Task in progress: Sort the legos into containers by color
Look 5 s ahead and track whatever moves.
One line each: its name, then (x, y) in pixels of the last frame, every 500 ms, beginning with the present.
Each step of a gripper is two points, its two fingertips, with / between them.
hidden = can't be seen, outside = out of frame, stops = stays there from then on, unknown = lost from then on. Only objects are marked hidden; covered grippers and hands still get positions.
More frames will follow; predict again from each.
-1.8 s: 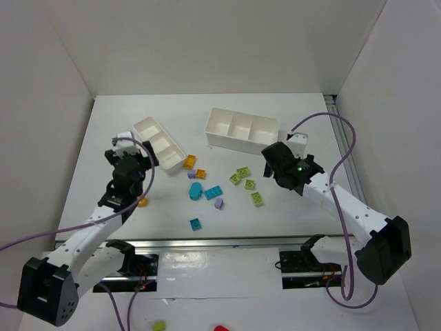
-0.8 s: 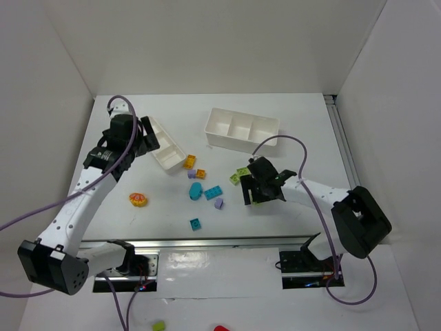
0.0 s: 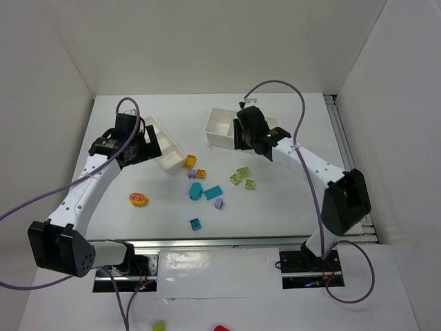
rounded orange patterned brick: (139, 200) (139, 200) (140, 199) (141, 196) (151, 179) (168, 160) (171, 159) (172, 159) (170, 160) (168, 162) (167, 162)
long orange brick: (189, 161) (189, 161) (189, 161) (189, 161) (189, 161) (189, 161) (189, 161) (189, 161) (189, 161) (191, 162) (182, 152)
robot's left gripper: (135, 160)/(158, 153) (133, 187)/(153, 178) (130, 204)/(147, 189) (136, 201)/(143, 193) (146, 158)/(155, 152) (162, 154)/(177, 146) (171, 147)/(188, 142) (193, 155)/(209, 156) (184, 154)/(200, 155) (187, 162)/(196, 163) (184, 148)/(191, 148)
robot's right gripper: (237, 142)/(245, 142) (232, 125)/(247, 124) (237, 125)/(257, 123) (239, 132)/(260, 130) (245, 147)/(266, 146) (247, 163)/(268, 163) (244, 165)/(265, 164) stops

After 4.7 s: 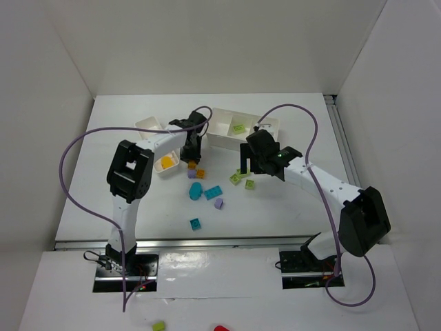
long orange brick: (192, 163) (175, 145) (160, 162) (159, 165) hidden hidden hidden hidden hidden hidden (159, 165)
small orange brick: (201, 174) (201, 174) (201, 174) (201, 174) (201, 174) (197, 174) (195, 173) (202, 174) (205, 174) (204, 174) (197, 159)
robot's left gripper: (189, 162)/(195, 162) (171, 144)/(178, 143) (153, 157)/(171, 153) (184, 157)/(200, 157) (199, 172)/(211, 174) (195, 173)/(209, 176) (192, 172)/(210, 176) (201, 173)/(216, 176) (201, 163)/(219, 167) (199, 171)/(212, 174) (195, 159)/(202, 161)

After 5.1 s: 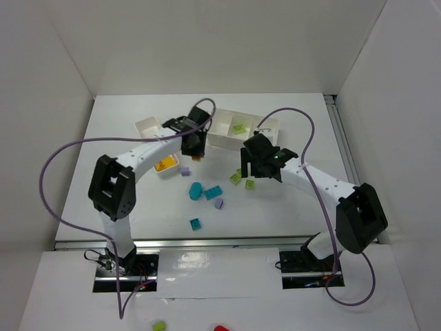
small lime green brick: (249, 185) (249, 185) (249, 185) hidden hidden hidden (238, 129) stops
small orange brick: (196, 157) (165, 157) (161, 157) hidden hidden hidden hidden hidden hidden (161, 157) (161, 157)
rounded teal brick: (196, 191) (196, 191) (196, 191) (196, 191) (196, 191) (196, 191) (196, 191) (193, 190) (201, 166) (214, 122) (219, 127)
robot's left gripper: (192, 155)/(200, 156) (160, 151)/(170, 150) (158, 153)/(176, 150) (184, 164)/(202, 166) (182, 171)/(199, 172) (180, 172)/(199, 174) (178, 180)/(198, 181) (182, 189)/(200, 191) (192, 176)/(201, 177) (210, 122)/(219, 122) (205, 124)/(223, 124)
robot's right gripper: (247, 172)/(268, 171) (247, 172)/(268, 171) (241, 174)/(262, 173) (240, 185)/(259, 185) (244, 185)/(252, 185) (251, 141)/(259, 141) (233, 121)/(250, 122) (251, 135)/(270, 137) (257, 148)/(276, 151) (249, 171)/(267, 173) (237, 175)/(255, 177)

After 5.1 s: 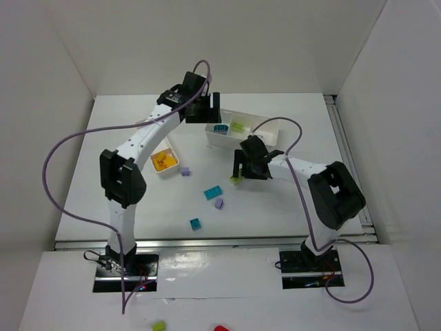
small lime green brick: (235, 179) (237, 176) (238, 177) (234, 182) hidden hidden (235, 132) stops
rectangular lime green brick: (243, 172) hidden hidden hidden (246, 171) (246, 171) (246, 171) (246, 171) (245, 167) (243, 151) (240, 135)
robot's left gripper: (202, 122)/(220, 121) (194, 135)/(212, 135) (195, 135)/(213, 135) (195, 136)/(213, 137) (190, 142)/(209, 143) (181, 171)/(201, 171) (180, 180)/(199, 180) (185, 181)/(204, 181) (185, 181)/(205, 182) (185, 182)/(204, 182) (186, 197)/(205, 200)
robot's right gripper: (235, 175)/(254, 176) (236, 170)/(255, 172) (234, 174)/(252, 176) (229, 180)/(243, 180) (229, 162)/(234, 162) (235, 126)/(242, 126) (244, 139)/(260, 140) (241, 174)/(261, 172) (241, 171)/(251, 170) (235, 133)/(246, 133) (232, 129)/(249, 129)

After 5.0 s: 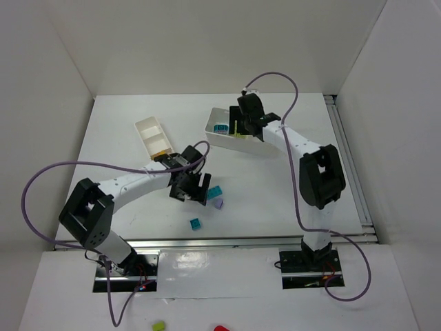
small teal brick: (196, 224) (196, 224) (194, 224) hidden hidden hidden (218, 128) (218, 128) (218, 128) (218, 128) hidden
long teal brick: (213, 192) (213, 192) (213, 192) (213, 192) (213, 192) (213, 192) (213, 192) (213, 192) (215, 164) (219, 128) (218, 128)
robot's left gripper: (185, 200)/(204, 204) (186, 223)/(202, 225) (188, 225)/(199, 226) (194, 201)/(203, 201) (208, 126)/(216, 124) (212, 122)/(228, 120) (206, 115)/(223, 113) (188, 109)/(206, 107) (153, 136)/(172, 132) (157, 168)/(176, 165) (176, 178)/(193, 176)
robot's right gripper: (233, 129)/(250, 129) (243, 126)/(261, 127) (245, 129)/(264, 130) (247, 130)/(267, 130) (252, 161)/(272, 162) (230, 176)/(250, 174) (204, 195)/(222, 187) (204, 196)/(219, 189) (205, 158)/(220, 153) (212, 121)/(227, 119) (229, 129)/(248, 128)

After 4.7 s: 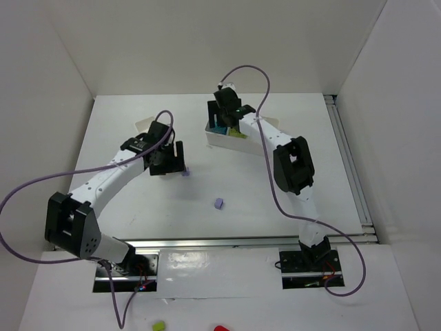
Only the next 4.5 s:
small purple brick: (185, 172) (185, 172) (187, 168) (189, 162) (194, 147) (200, 135) (230, 128) (253, 130) (265, 133) (265, 133)
small purple brick: (218, 203) (218, 203) hidden hidden hidden hidden (264, 134) (264, 137) stops
robot's left gripper: (166, 173)/(184, 170) (179, 173)/(197, 172) (183, 172)/(194, 171) (184, 166)/(191, 166) (189, 147)/(197, 146) (195, 135)/(203, 134) (221, 128)/(229, 128) (248, 134)/(263, 134) (249, 118)/(266, 119) unknown
robot's right gripper: (214, 123)/(232, 121) (246, 129)/(267, 129) (224, 193)/(242, 188) (214, 209)/(230, 202) (214, 202)/(221, 199) (247, 151)/(256, 151) (260, 128)/(277, 131) (304, 130)/(323, 139) (304, 142)/(325, 153) unknown

